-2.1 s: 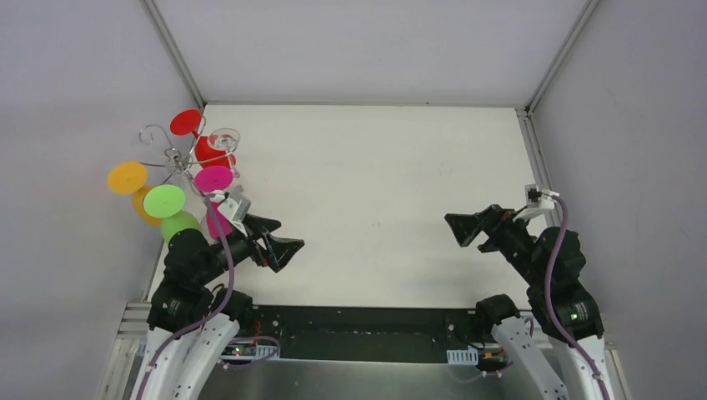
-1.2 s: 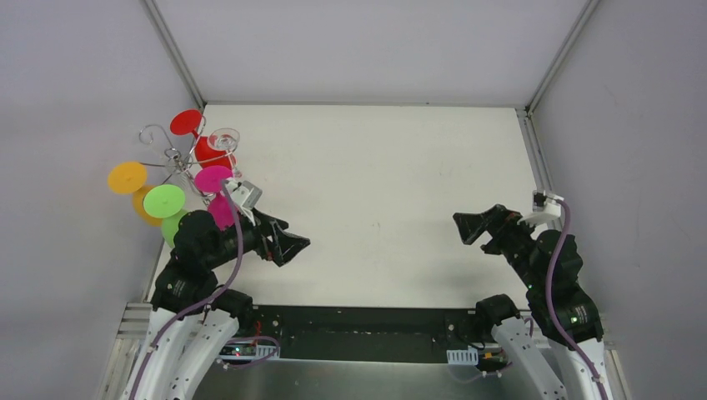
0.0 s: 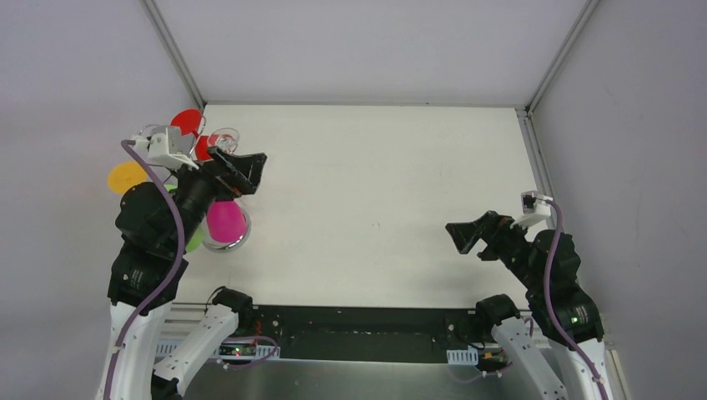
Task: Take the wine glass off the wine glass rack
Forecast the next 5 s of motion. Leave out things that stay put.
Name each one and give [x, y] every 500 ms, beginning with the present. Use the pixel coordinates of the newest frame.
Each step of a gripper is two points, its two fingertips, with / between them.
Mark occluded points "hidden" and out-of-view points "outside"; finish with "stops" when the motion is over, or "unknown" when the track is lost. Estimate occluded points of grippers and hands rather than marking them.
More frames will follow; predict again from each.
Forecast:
robot's left gripper: [232, 157]/[264, 152] [179, 166]/[201, 142] [165, 176]/[176, 144] [170, 167]/[183, 131] [179, 176]/[194, 141] [177, 170]/[190, 135] [173, 167]/[183, 133] [173, 157]/[182, 126] [172, 151]/[179, 125] [175, 146]/[178, 134] [176, 143]/[176, 143]
robot's right gripper: [448, 224]/[475, 226] [445, 227]/[470, 228] [441, 229]/[465, 230] [439, 231]/[462, 231] [437, 233]/[459, 232] [438, 236]/[459, 234] [437, 238]/[458, 235] stops

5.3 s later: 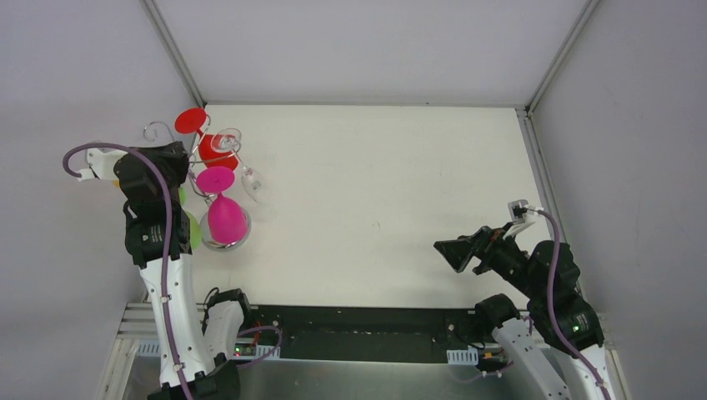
magenta wine glass: [223, 208] [226, 205] [226, 206] [227, 207] [229, 204] [232, 196] [244, 190] [275, 187] [298, 177] [321, 168] [339, 173]
chrome wine glass rack: [200, 185] [205, 182] [207, 181] [213, 181] [219, 178] [224, 171] [239, 162] [274, 153] [303, 143] [331, 135] [352, 139]
red wine glass: [209, 141] [216, 137] [219, 137] [224, 140] [229, 139] [234, 131] [253, 124] [300, 122] [331, 116] [361, 111] [383, 118]
green wine glass: [176, 215] [178, 211] [180, 210] [182, 212] [186, 210] [189, 202] [200, 191] [235, 175] [260, 164] [286, 153] [309, 151]
orange wine glass: [144, 192] hidden hidden hidden hidden hidden hidden [231, 141] [263, 130] [295, 120] [316, 121]
clear wine glass: [241, 166] [248, 165] [246, 167] [248, 169] [254, 167] [257, 158] [272, 152] [312, 159] [336, 154] [360, 150] [381, 158]
robot's left gripper: [179, 142]/[179, 142] [187, 136]/[187, 135] [189, 137]/[189, 136] [190, 139]/[190, 138] [192, 136]/[192, 136] [194, 124]/[194, 123] [224, 116]/[224, 115] [259, 111]/[260, 110] [295, 99]/[295, 99] [326, 96]/[326, 95] [356, 97]/[357, 97]

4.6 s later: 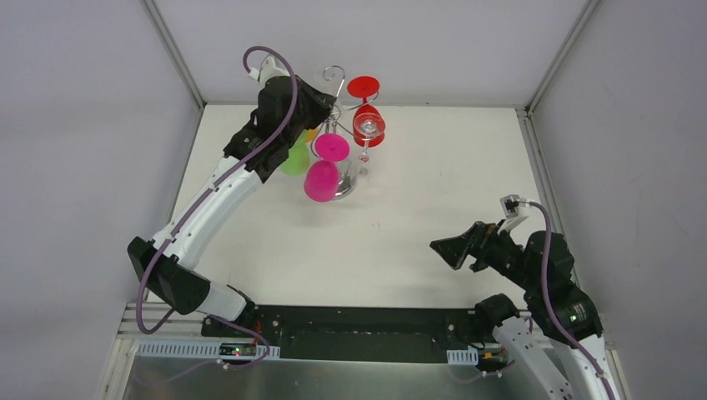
magenta wine glass: [326, 169] [342, 175] [357, 180] [361, 184] [358, 185] [358, 186] [359, 187] [359, 178] [369, 173] stops
chrome wine glass rack: [337, 136] [356, 140] [374, 144] [379, 148] [374, 149] [372, 149] [370, 149] [364, 147] [356, 145] stops
red wine glass: [367, 113] [387, 120] [406, 128] [413, 134] [408, 133] [407, 132] [404, 129] [396, 122] [382, 111] [377, 108] [377, 108]
green wine glass: [294, 149] [313, 151] [328, 154] [340, 157] [330, 160] stops
orange wine glass: [302, 119] [320, 121] [337, 124] [343, 128] [337, 125] [336, 125] [334, 125] [328, 126] hidden hidden [310, 130]
clear wine glass: [366, 151] [386, 159] [404, 169] [409, 173] [403, 170] [403, 169] [402, 168] [399, 160] [400, 148] [398, 144] [395, 143]
robot's left gripper: [333, 96]/[334, 95] [364, 99]/[364, 99] [377, 107]/[377, 106] [382, 111]/[383, 110] [376, 113]/[376, 113] [374, 112]/[375, 112] [372, 112]/[375, 111] [362, 105]/[365, 102] [360, 102]/[367, 96] [358, 103]/[365, 96] [350, 98]/[357, 90]

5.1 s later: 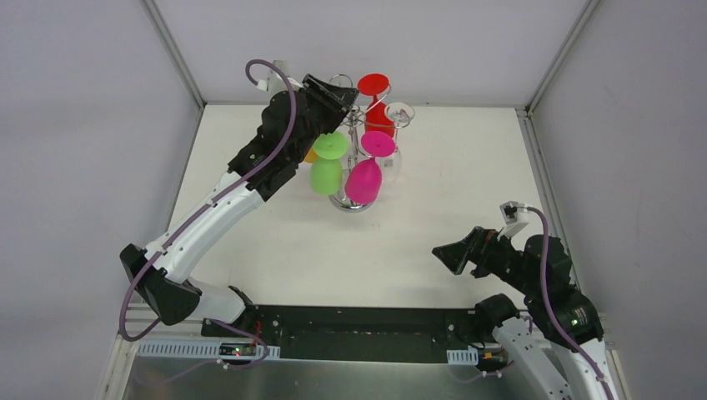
robot's left gripper: [349, 98]/[356, 90] [331, 105]/[341, 95] [314, 140]/[332, 135] [291, 176]/[316, 180] [279, 206]/[303, 215] [285, 218]/[307, 228] [281, 223]/[303, 234] [273, 226]/[296, 238] stops
robot's right gripper: [434, 249]/[456, 247] [434, 244]/[457, 243] [430, 224]/[454, 226] [416, 183]/[436, 194] [404, 146]/[416, 162] [399, 136]/[405, 151] [391, 140]/[394, 149] [385, 142]/[385, 144] [385, 140]/[385, 140] [387, 143]/[387, 143] [381, 145]/[381, 145]

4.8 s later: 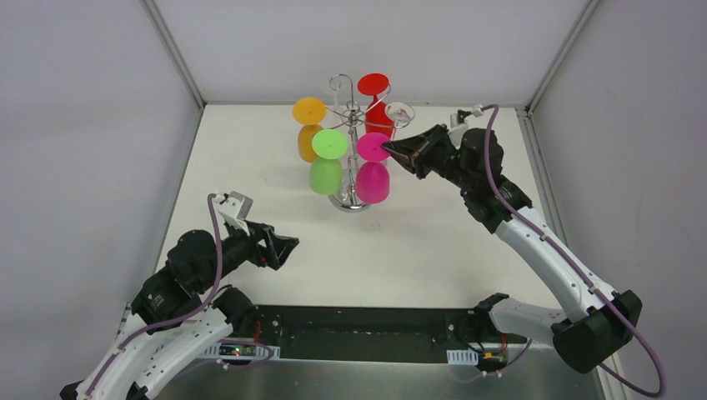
magenta wine glass: [373, 169] [365, 171] [366, 158] [375, 150] [387, 155] [407, 169] [412, 192] [406, 213] [370, 236] [339, 234] [319, 231]
robot's left gripper: [274, 227]/[297, 238] [274, 227]/[297, 238] [274, 227]/[297, 239] [274, 227]/[297, 239] [274, 227]/[297, 239] [274, 227]/[301, 240] [282, 234]/[306, 242] [293, 245]/[309, 239] [302, 256]/[315, 242] [306, 262]/[316, 248] [308, 264]/[318, 252]
robot's right gripper: [383, 144]/[383, 144] [374, 146]/[374, 146] [376, 133]/[376, 133] [385, 128]/[385, 128] [398, 133]/[398, 133] [419, 152]/[419, 152] [418, 182]/[418, 182] [409, 216]/[409, 216] [376, 258]/[376, 258] [341, 274]/[341, 274] [318, 272]/[318, 272]

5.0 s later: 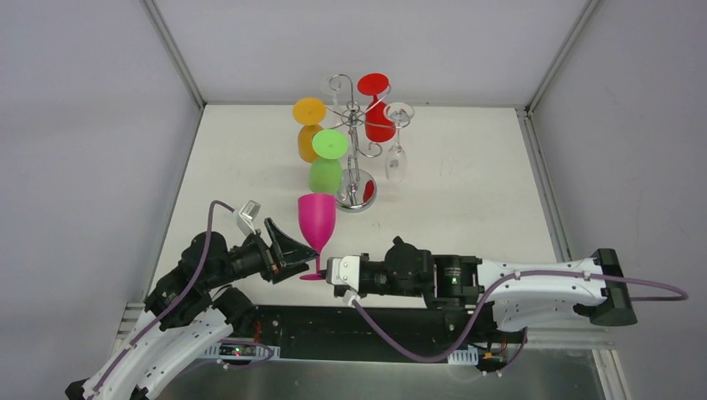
magenta wine glass: [317, 231] [311, 232] [309, 232] [318, 234] [331, 250] [331, 266] [326, 276] [321, 282] [321, 285] [324, 287] [338, 297]
robot's left gripper: [308, 264]/[318, 252] [314, 262]/[318, 257] [317, 260]/[318, 259] [323, 262]/[323, 262] [327, 280]/[327, 280] [322, 295]/[322, 295] [314, 308]/[314, 308] [312, 311]/[312, 311] [311, 312]/[311, 313] [311, 312]/[310, 314] [316, 295]/[316, 305]
robot's right gripper: [318, 273]/[318, 273] [308, 274]/[308, 274] [308, 275]/[308, 275] [317, 286]/[319, 263] [348, 279]/[355, 252] [366, 247]/[379, 226] [356, 250]/[364, 237] [341, 264]/[344, 256] [336, 276]/[337, 273] [336, 278]/[336, 278] [349, 287]/[349, 287]

